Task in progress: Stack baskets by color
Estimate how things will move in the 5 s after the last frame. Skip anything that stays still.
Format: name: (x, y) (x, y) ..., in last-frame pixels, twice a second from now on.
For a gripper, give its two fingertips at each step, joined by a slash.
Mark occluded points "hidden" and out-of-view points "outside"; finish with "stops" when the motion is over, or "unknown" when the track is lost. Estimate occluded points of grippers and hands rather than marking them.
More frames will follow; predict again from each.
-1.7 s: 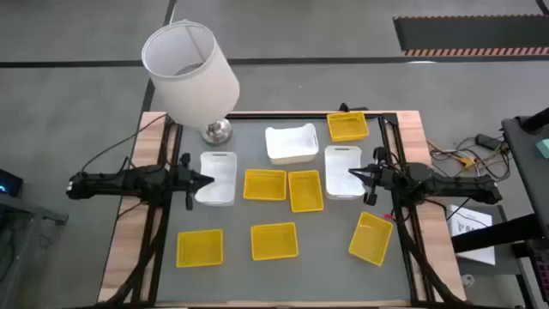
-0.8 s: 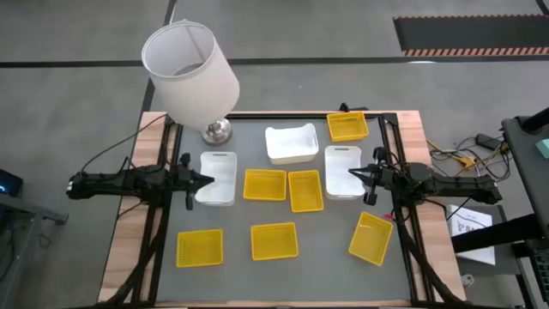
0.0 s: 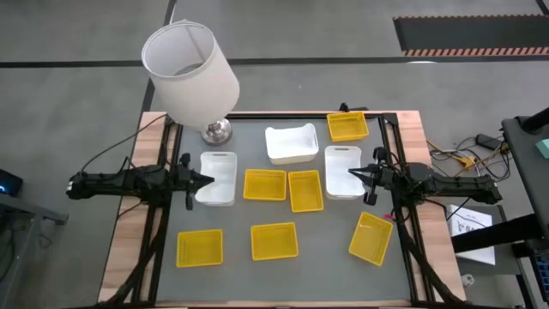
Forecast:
robot's left gripper: (214, 181)/(214, 181) (214, 181)/(214, 181) (214, 181)/(214, 181) (214, 181)/(214, 181) (214, 180)/(214, 181) (213, 168)/(213, 168) (212, 167)/(212, 167) (203, 162)/(203, 162) (204, 161)/(204, 161) (206, 157)/(206, 157) (194, 150)/(194, 151)
robot's right gripper: (345, 173)/(345, 173) (345, 173)/(345, 173) (345, 173)/(345, 173) (345, 173)/(345, 173) (345, 173)/(345, 173) (347, 174)/(347, 174) (348, 171)/(348, 171) (346, 169)/(346, 169) (340, 166)/(340, 166) (326, 163)/(326, 163) (319, 160)/(319, 159)

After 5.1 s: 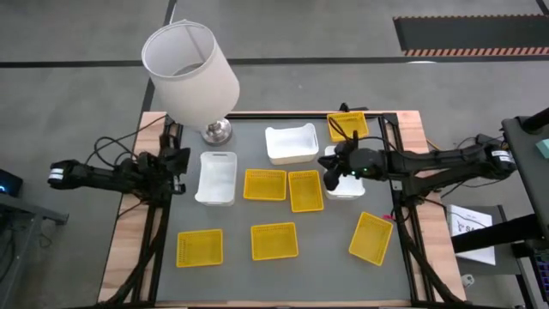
white plastic basket: (344, 172) (344, 172) (344, 172) (344, 172) (344, 172) (344, 172) (344, 171) (340, 163) (330, 146) (316, 132) (293, 130)
robot's left gripper: (196, 152)/(196, 152) (187, 148)/(187, 149) stops
robot's right gripper: (317, 160)/(318, 159) (312, 165)/(316, 161) (320, 166)/(325, 162) (322, 169)/(327, 165) (323, 170)/(332, 166) (319, 174)/(327, 170) (322, 174)/(325, 173) (327, 171)/(327, 171) (336, 166)/(336, 166) (310, 149)/(310, 149) (296, 145)/(296, 145)

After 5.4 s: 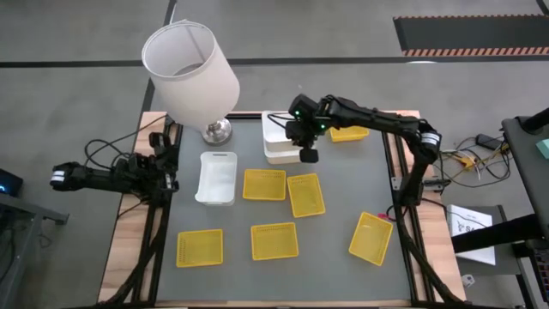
robot's left gripper: (183, 148)/(183, 149) (183, 148)/(183, 148) (183, 148)/(183, 148) (183, 148)/(183, 148) (183, 148)/(183, 148) (189, 150)/(189, 150) (205, 153)/(205, 153) (232, 160)/(232, 160) (257, 181)/(257, 181) (260, 202)/(260, 203) (265, 193)/(265, 202)
robot's right gripper: (293, 144)/(293, 144) (291, 147)/(291, 147) (291, 149)/(291, 149) (295, 150)/(295, 144) (288, 147)/(288, 147) (287, 168)/(287, 168) (300, 185)/(300, 185) (310, 180)/(310, 180) (319, 179)/(319, 179) (324, 179)/(324, 179) (324, 179)/(324, 179)

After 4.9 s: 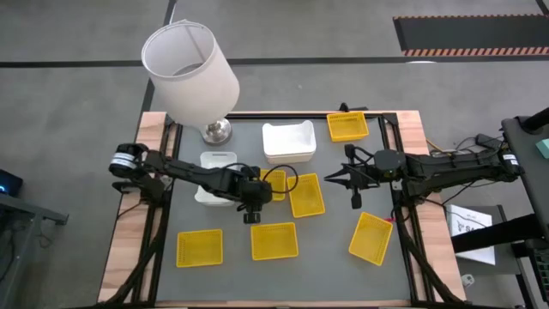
yellow plastic basket: (265, 185) (265, 185) (265, 185) (265, 184) (264, 187) (255, 221) (211, 244) (198, 242) stops
robot's left gripper: (263, 193)/(263, 202) (269, 196)/(269, 203) (270, 198)/(270, 200) (270, 199)/(270, 199) (272, 198)/(272, 198) (257, 244)/(257, 244) (216, 261)/(216, 261) (204, 257)/(204, 257) (206, 256)/(206, 256) (208, 251)/(209, 257) (238, 236)/(238, 241)

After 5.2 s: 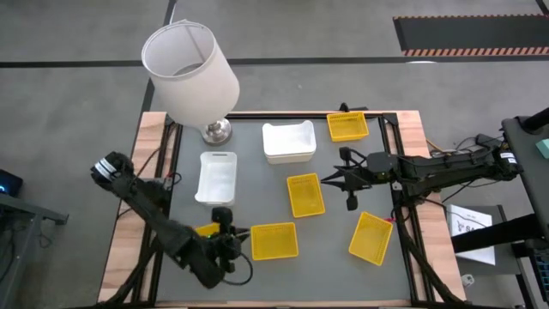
yellow plastic basket: (306, 195) (306, 195) (306, 195) (306, 195) (306, 195) (307, 193) (310, 189) (320, 179) (337, 158) (343, 131) (346, 128)
robot's left gripper: (249, 231)/(249, 234) (257, 203)/(257, 205) (255, 184)/(255, 185) stops
robot's right gripper: (320, 181)/(320, 181) (321, 183)/(321, 183) (322, 187)/(322, 187) (322, 191)/(321, 189) (324, 193)/(317, 189) (321, 195)/(317, 193) (320, 196)/(320, 196) (330, 192)/(330, 192) (340, 171)/(340, 171) (345, 138)/(345, 138) (350, 131)/(350, 131)

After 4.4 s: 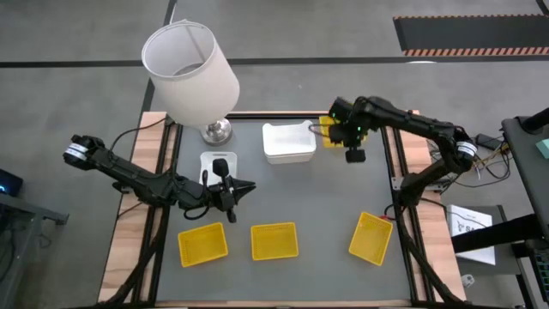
robot's right gripper: (344, 143)/(344, 143) (351, 131)/(351, 130) (351, 133)/(351, 133) (349, 131)/(349, 126) (333, 139)/(333, 136) (319, 161)/(319, 161) (312, 177)/(312, 177) (309, 175)/(309, 175) (311, 178)/(311, 178) stops

